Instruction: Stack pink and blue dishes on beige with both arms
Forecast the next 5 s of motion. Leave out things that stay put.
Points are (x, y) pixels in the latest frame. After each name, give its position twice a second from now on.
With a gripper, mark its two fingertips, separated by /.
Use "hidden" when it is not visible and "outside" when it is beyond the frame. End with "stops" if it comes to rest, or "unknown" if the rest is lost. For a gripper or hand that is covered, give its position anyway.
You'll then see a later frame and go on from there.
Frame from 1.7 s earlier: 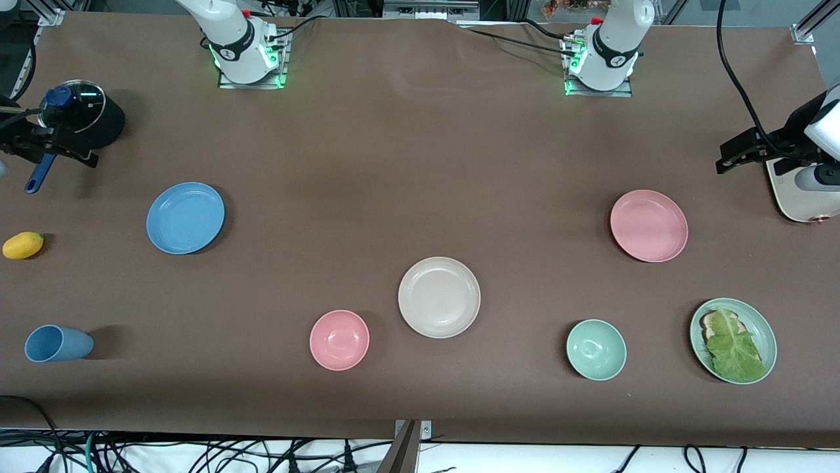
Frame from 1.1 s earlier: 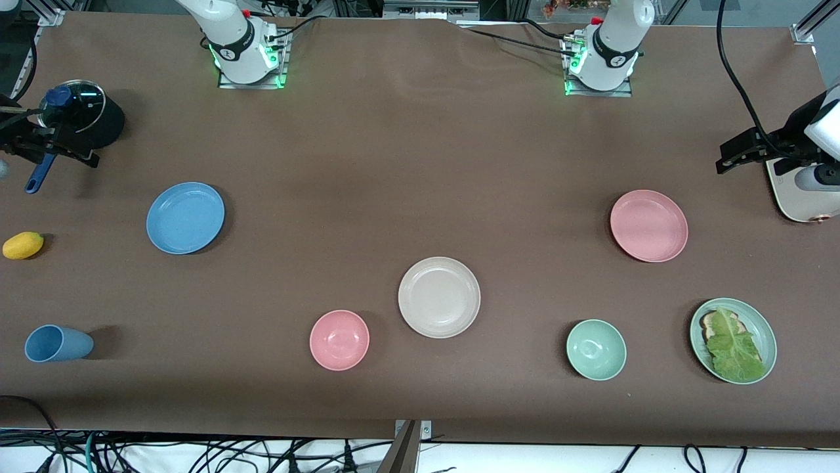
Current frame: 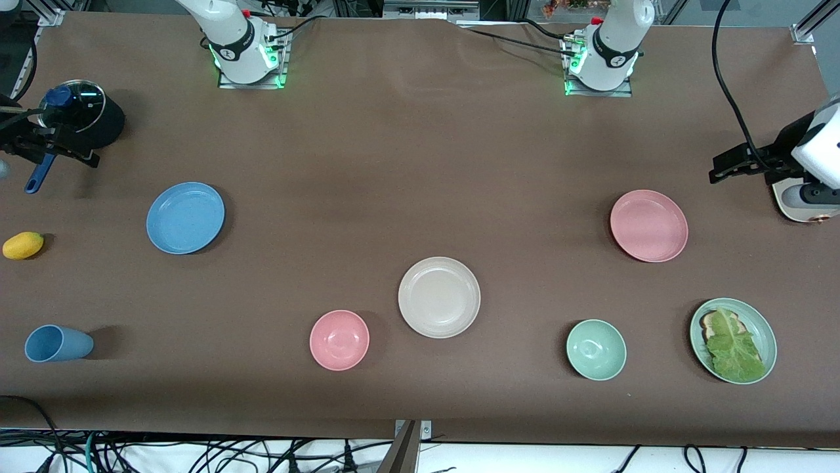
pink plate: (648, 226) (648, 226) (648, 226) (648, 226) (648, 226) (648, 226) (648, 226) (647, 225) (640, 229) (624, 241) (608, 254)
robot's left gripper: (712, 178)/(764, 179) (696, 192)/(745, 193) (670, 209)/(716, 212) (680, 228)/(718, 229) (688, 234)/(717, 240) (688, 230)/(712, 237) (678, 233)/(698, 239) (675, 236)/(691, 241) (678, 240)/(680, 240) (682, 245)/(683, 245) (654, 263)/(656, 263)

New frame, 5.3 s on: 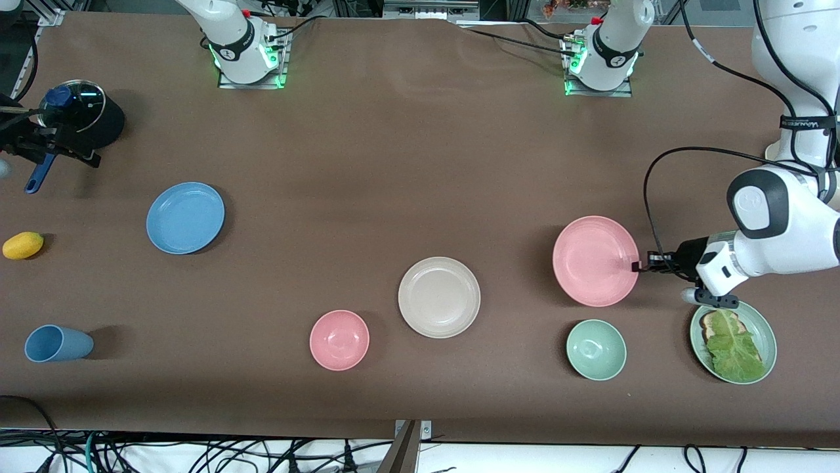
pink plate: (596, 260) (543, 265) (487, 271) (469, 278) (450, 286) (442, 293) stops
robot's left gripper: (634, 268)/(635, 268) (586, 268)/(587, 268) (521, 272)/(522, 272) (493, 277)/(495, 277) (485, 283)/(487, 283) (479, 288)/(481, 288) (478, 291)/(483, 290) (471, 296)/(497, 293) (500, 287)/(535, 285) (552, 285)/(589, 289) (618, 277)/(656, 287)
robot's right gripper: (45, 160)/(95, 163) (45, 160)/(95, 163) (45, 160)/(95, 163) (45, 160)/(96, 163) (45, 160)/(95, 163) (45, 160)/(95, 163) (45, 160)/(95, 163) (45, 160)/(95, 163) (69, 161)/(115, 164) (97, 196)/(132, 203) (127, 211)/(152, 215)

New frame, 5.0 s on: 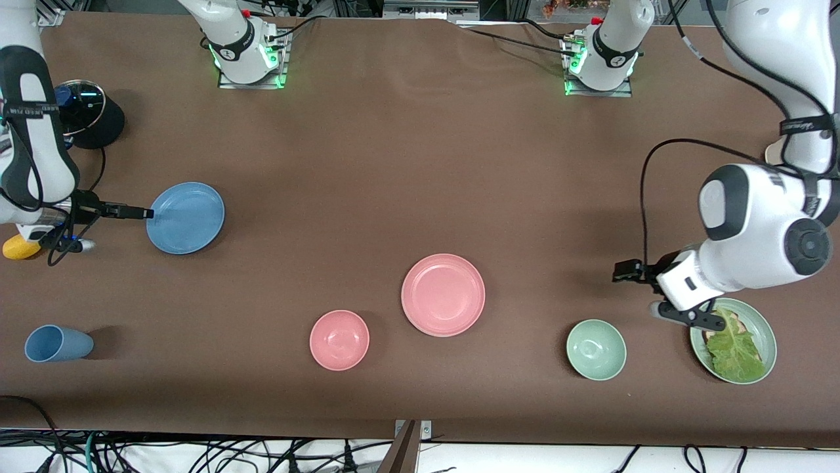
blue plate: (185, 218) (185, 218) (188, 222) (189, 224) (227, 232) (296, 255) (379, 287) (429, 301) (444, 299) stops
robot's left gripper: (614, 278)/(652, 288) (658, 253)/(699, 264) (705, 227)/(751, 236) (707, 175)/(753, 187) (726, 164)/(776, 174) (728, 158)/(779, 161) (724, 158)/(776, 163) (720, 161)/(771, 165) stops
robot's right gripper: (126, 210)/(152, 214) (144, 217)/(163, 220) (156, 220)/(159, 220) (157, 219)/(158, 219) (176, 226)/(178, 226) (257, 237)/(258, 238) (351, 260)/(352, 261) (407, 273)/(408, 274) (419, 269)/(420, 270) (397, 263)/(414, 277) (313, 252)/(348, 266)

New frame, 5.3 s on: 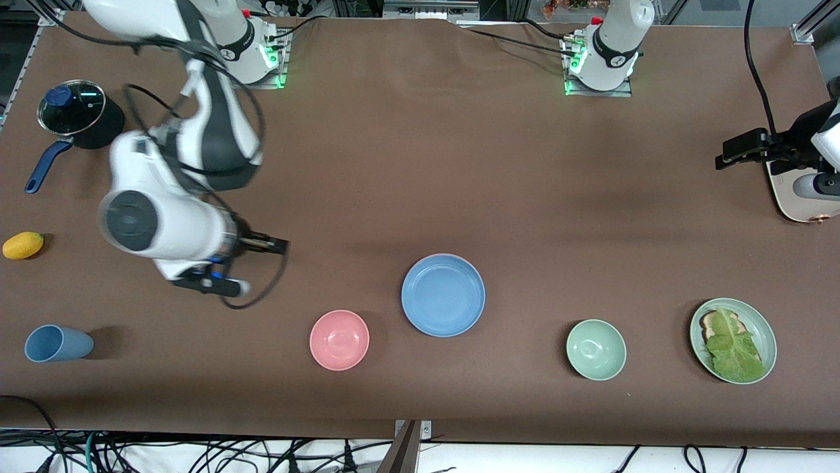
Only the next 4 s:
robot's right gripper: (240, 238)/(281, 246) (106, 197)/(154, 199) (70, 168)/(120, 168) (59, 166)/(107, 168) (31, 160)/(81, 162) (36, 144)/(86, 146) (36, 147)/(87, 149) (41, 150)/(91, 151) (41, 154)/(91, 156)

